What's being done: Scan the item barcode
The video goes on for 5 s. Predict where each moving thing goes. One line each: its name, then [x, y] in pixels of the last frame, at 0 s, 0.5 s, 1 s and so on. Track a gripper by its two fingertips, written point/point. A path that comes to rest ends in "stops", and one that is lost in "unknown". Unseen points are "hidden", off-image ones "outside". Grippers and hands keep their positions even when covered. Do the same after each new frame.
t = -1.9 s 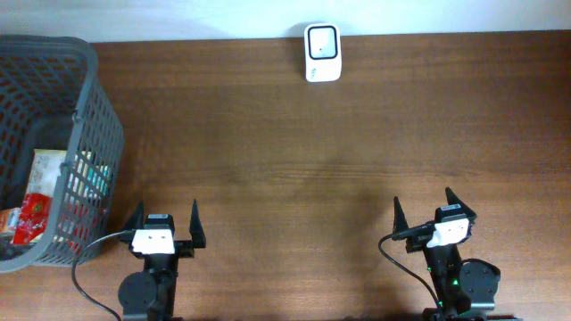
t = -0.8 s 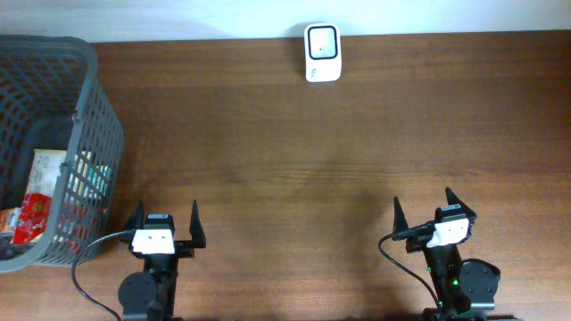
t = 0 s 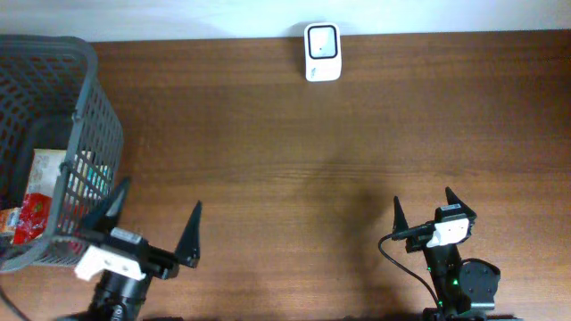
red snack bag: [52, 223] [52, 223] [53, 223] [46, 203] [34, 169] [136, 132] [257, 153] [289, 178] stops
robot's left gripper: [130, 176]/[196, 198] [67, 73]/[132, 59] outside [44, 234]/[65, 192] [59, 206]/[59, 206] [38, 87]/[38, 87] [283, 153]/[283, 153] [243, 106]/[278, 103] outside [18, 169]/[52, 140] [55, 190]/[90, 165]

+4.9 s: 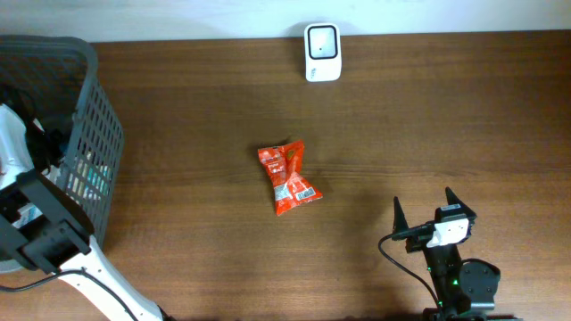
small teal tissue pack: [92, 180] [90, 185] [90, 185] [90, 185] [88, 177] [87, 173] hidden hidden [49, 45] [341, 116] hidden
large pale yellow packet: [55, 196] [55, 196] [55, 196] [55, 196] [54, 193] [54, 193] [52, 192] [49, 188] stops
robot's left gripper: [49, 186]/[86, 161] [73, 180]/[73, 180] [58, 181]/[93, 155] [75, 172]/[75, 172] [56, 167]/[92, 143] [48, 188]/[86, 160] [77, 206]/[106, 183] [75, 168]/[78, 164] [56, 74]/[61, 72] [325, 128]/[329, 129] [304, 160]/[342, 176]

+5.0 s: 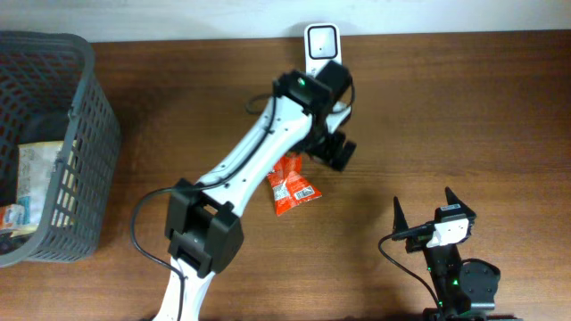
large pale yellow packet: [47, 186] [47, 186] [47, 186] [47, 186] [46, 185] [43, 183] [170, 123] [288, 92] [352, 158] stops
robot's left gripper: [304, 160]/[342, 176] [124, 61]/[182, 54] outside/[24, 105] [38, 180]/[78, 159] [53, 186]/[75, 175] [55, 157]/[55, 157] [36, 61]/[36, 61] [313, 104]/[313, 104] [332, 134]/[356, 142] [53, 66]/[117, 43] outside/[7, 148]

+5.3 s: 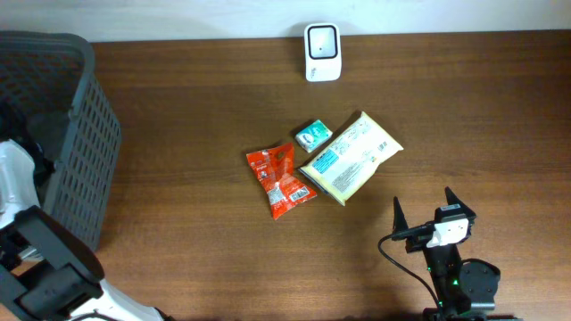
small orange tissue pack: hidden [20, 220] [20, 220] hidden hidden [263, 113] [312, 166] stops
robot's left gripper: outside/[30, 182] [3, 230]/[36, 196] outside/[22, 201] [19, 221]/[20, 220] outside [277, 116]/[279, 116] [302, 150]/[334, 155] [213, 114]/[263, 113] [227, 163]/[272, 163] [232, 157]/[276, 157] [232, 158]/[276, 158]
robot's right gripper: [397, 199]/[444, 189] [397, 199]/[444, 189] [397, 199]/[444, 189] [397, 199]/[444, 189] [397, 199]/[444, 189] [397, 199]/[444, 189] [397, 199]/[444, 189] [397, 199]/[444, 189] [397, 199]/[444, 189] [375, 212]/[418, 184] [408, 203]/[464, 171]

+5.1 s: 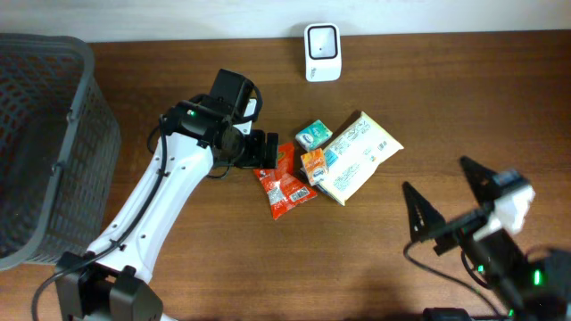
small orange tissue pack: [314, 166] [314, 166] [314, 166] [314, 166] [319, 167] [341, 173] [345, 179] [345, 181] [345, 182] [345, 183] [338, 182]
robot's left gripper: [232, 158]/[275, 158] [231, 158]/[275, 158] [232, 156]/[276, 155] [211, 161]/[256, 153] [212, 165]/[255, 158] [212, 164]/[256, 157] [212, 164]/[256, 157] [197, 167]/[240, 155] [175, 171]/[216, 153] stops
robot's right gripper: [406, 184]/[459, 159] [371, 171]/[399, 171] [355, 139]/[389, 154] [317, 155]/[332, 159] [316, 168]/[319, 169] [329, 161]/[356, 164] [326, 168]/[355, 167] [331, 191]/[354, 181] [329, 193]/[347, 182] [334, 190]/[348, 181] [345, 185]/[345, 184]

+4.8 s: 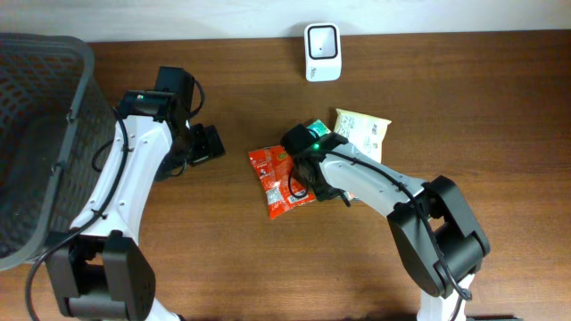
red snack bag: [280, 180] [280, 180] [280, 180] [280, 180] [280, 180] [280, 180] [280, 180] [299, 179] [319, 178] [332, 177] [332, 177]
large pale yellow packet: [354, 156] [351, 155] [356, 153] [367, 148] [378, 144] stops
small orange tissue pack: [345, 183] [326, 180] [325, 182] [337, 186] [349, 189] [349, 191] [287, 160] [290, 169] [295, 174] [301, 175] [301, 175]
robot's right gripper: [341, 186]/[350, 181] [311, 164]/[312, 164] [345, 168]/[356, 172] [380, 154]/[400, 156] [331, 194]/[350, 185] [342, 194]/[342, 194] [287, 164]/[287, 164] [267, 180]/[267, 180] [321, 168]/[330, 169] [294, 173]/[311, 168] [304, 175]/[305, 175]

